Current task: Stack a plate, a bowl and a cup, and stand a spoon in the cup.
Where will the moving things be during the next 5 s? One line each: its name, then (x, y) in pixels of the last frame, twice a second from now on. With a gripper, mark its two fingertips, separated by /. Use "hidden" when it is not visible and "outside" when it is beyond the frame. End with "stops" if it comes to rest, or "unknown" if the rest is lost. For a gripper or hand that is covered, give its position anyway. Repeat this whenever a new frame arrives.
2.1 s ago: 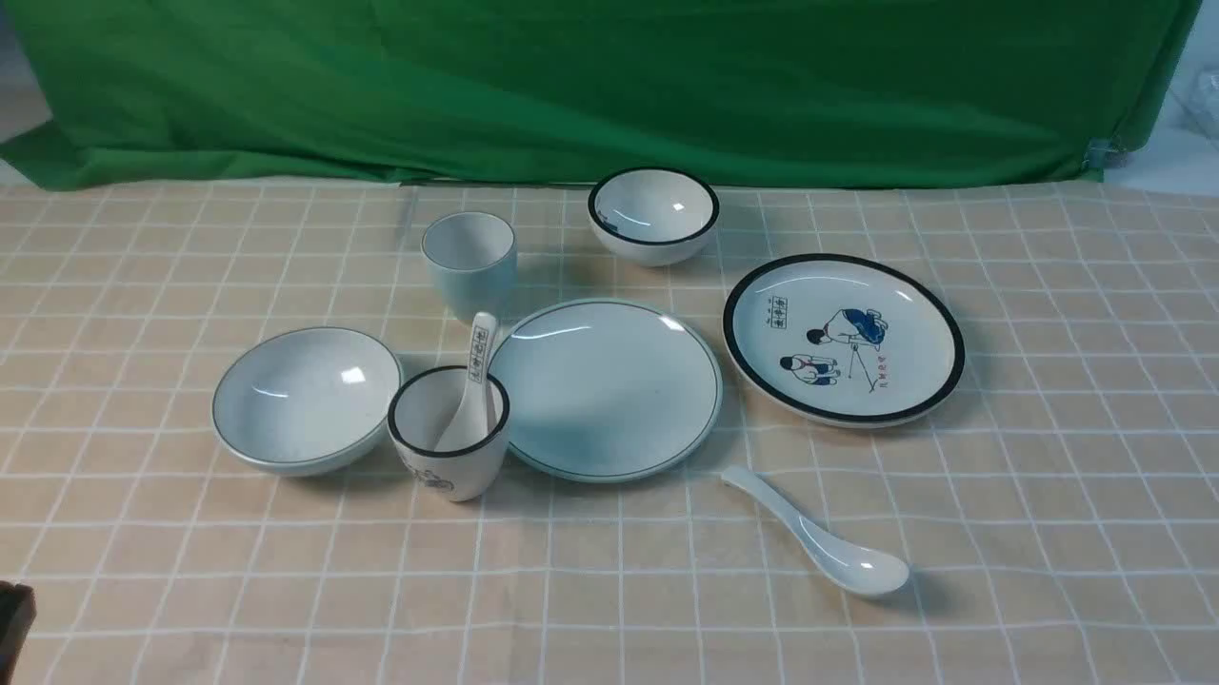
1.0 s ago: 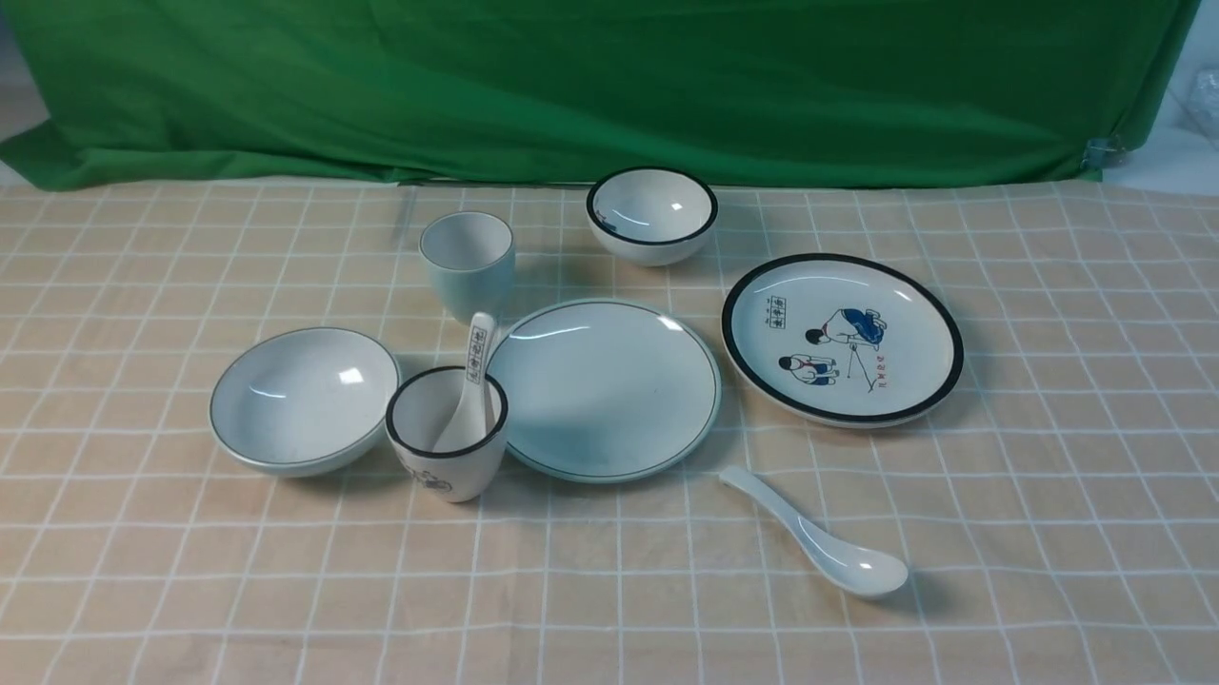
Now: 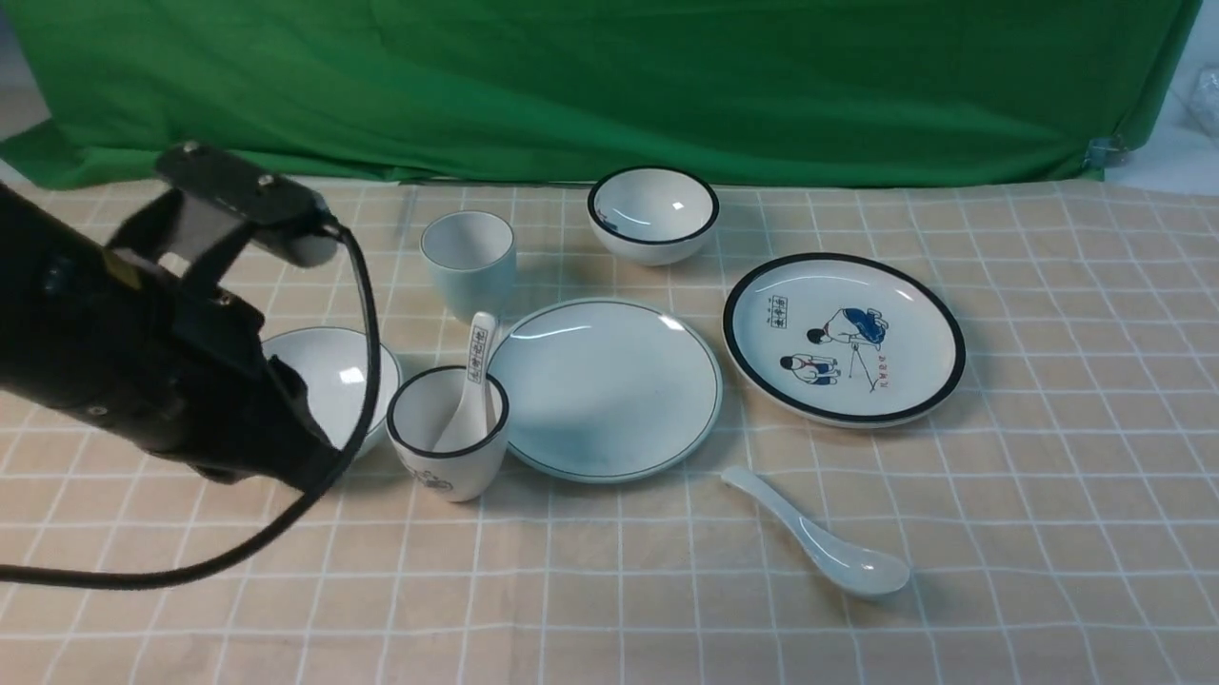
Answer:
pale blue thin-rimmed bowl: (307, 400) (295, 398) (282, 396) (323, 257) (567, 335) (601, 361) stops
plain pale blue cup: (469, 264) (469, 264) (469, 264) (469, 264) (469, 264) (469, 264) (469, 264) (469, 264) (469, 264) (455, 268) (511, 262)
robot's left gripper: (309, 449)/(310, 449) (302, 421)/(325, 469) (318, 467)/(321, 476) (411, 230)/(414, 235) (664, 391)/(666, 396) (625, 417)/(627, 421) (646, 366)/(679, 414) (462, 227)/(466, 234) (446, 193)/(458, 249) (463, 285)/(466, 299) (573, 253)/(574, 258)
robot's right gripper: outside outside (1199, 542)/(1217, 534) (1199, 542)/(1217, 533) outside outside outside outside outside stops

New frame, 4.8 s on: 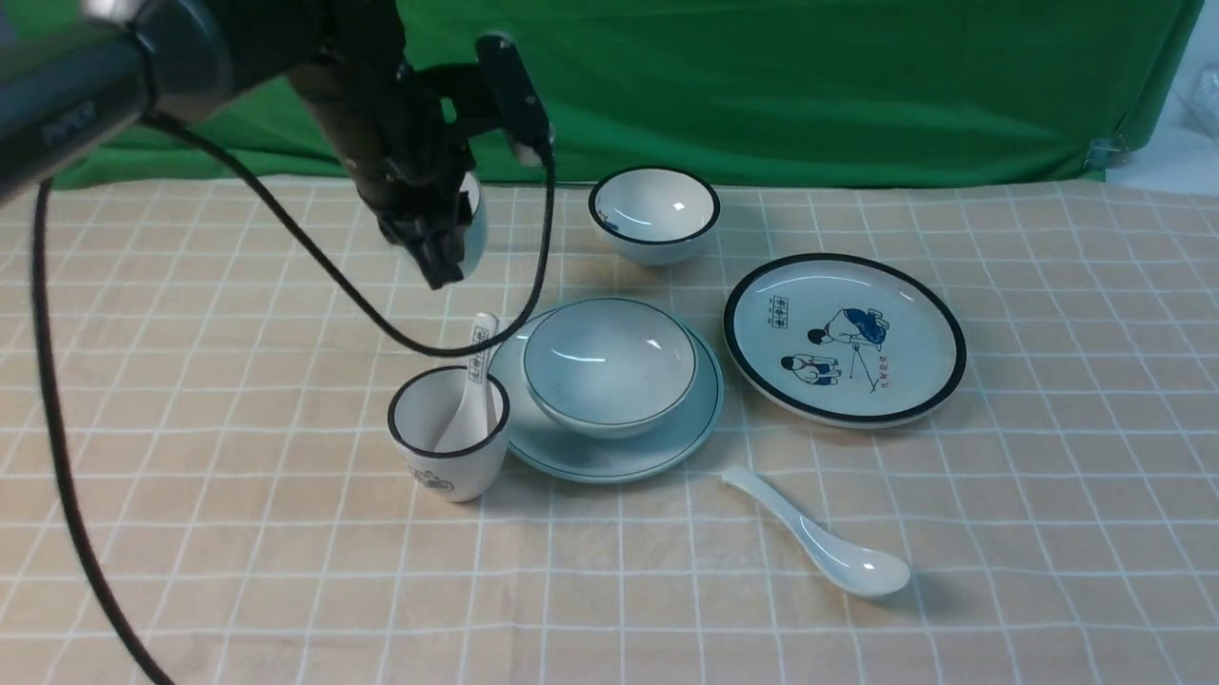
plain pale blue cup: (440, 221) (617, 323) stops
plain pale ceramic spoon: (821, 538) (821, 538) (821, 538) (821, 538) (822, 538) (826, 534) (746, 423) (646, 285) (599, 251) (601, 273) (600, 280)
robot's left gripper: (458, 242)/(460, 247) (632, 358)/(632, 364) (629, 369)/(629, 379) (630, 251)/(647, 327) (541, 69)/(542, 71) (241, 279)/(241, 279) (142, 296)/(142, 296) (171, 329)/(171, 329) (174, 331)/(174, 331) (156, 313)/(156, 313) (201, 482)/(201, 482)
robot's right gripper: outside outside outside (997, 500)/(1050, 470) (753, 513)/(794, 466) (748, 529)/(771, 499) (723, 310)/(744, 298) (611, 173)/(634, 166) (572, 208)/(595, 201) (560, 192)/(609, 174) (781, 413)/(787, 409)

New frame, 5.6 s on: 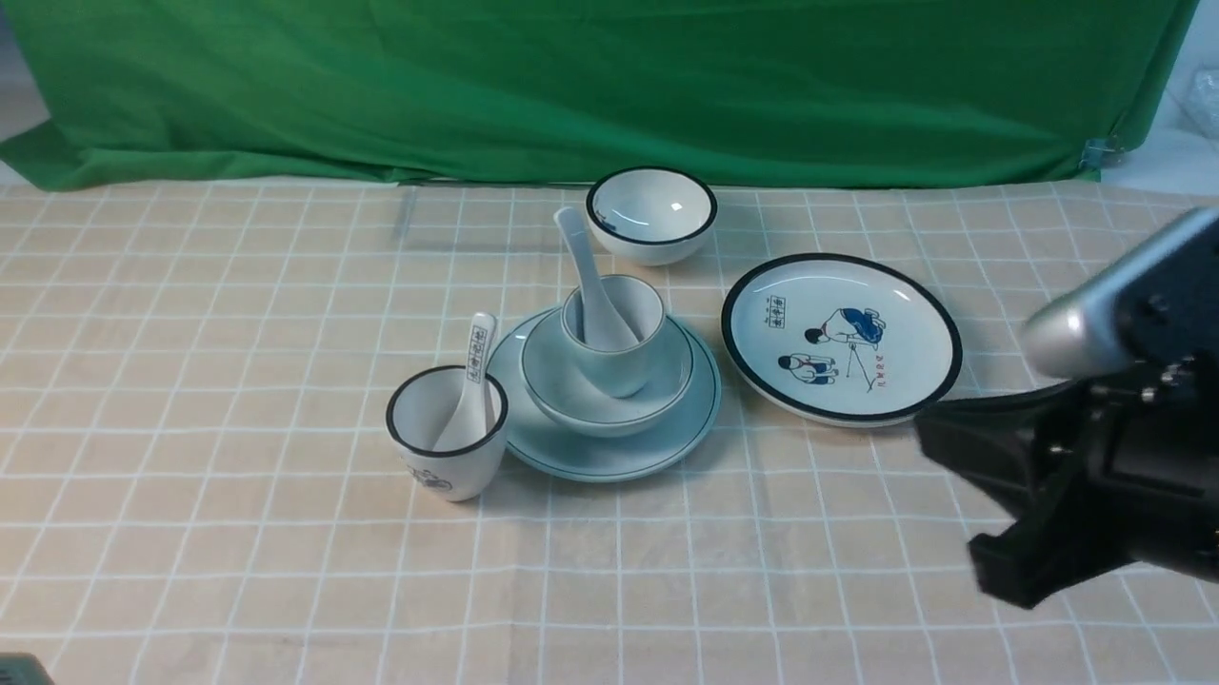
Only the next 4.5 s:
robot's left gripper: outside outside outside outside (157, 504)/(158, 504) outside (30, 604)/(31, 604) stops
robot's right gripper: (923, 425)/(928, 421) outside outside outside outside outside outside stops

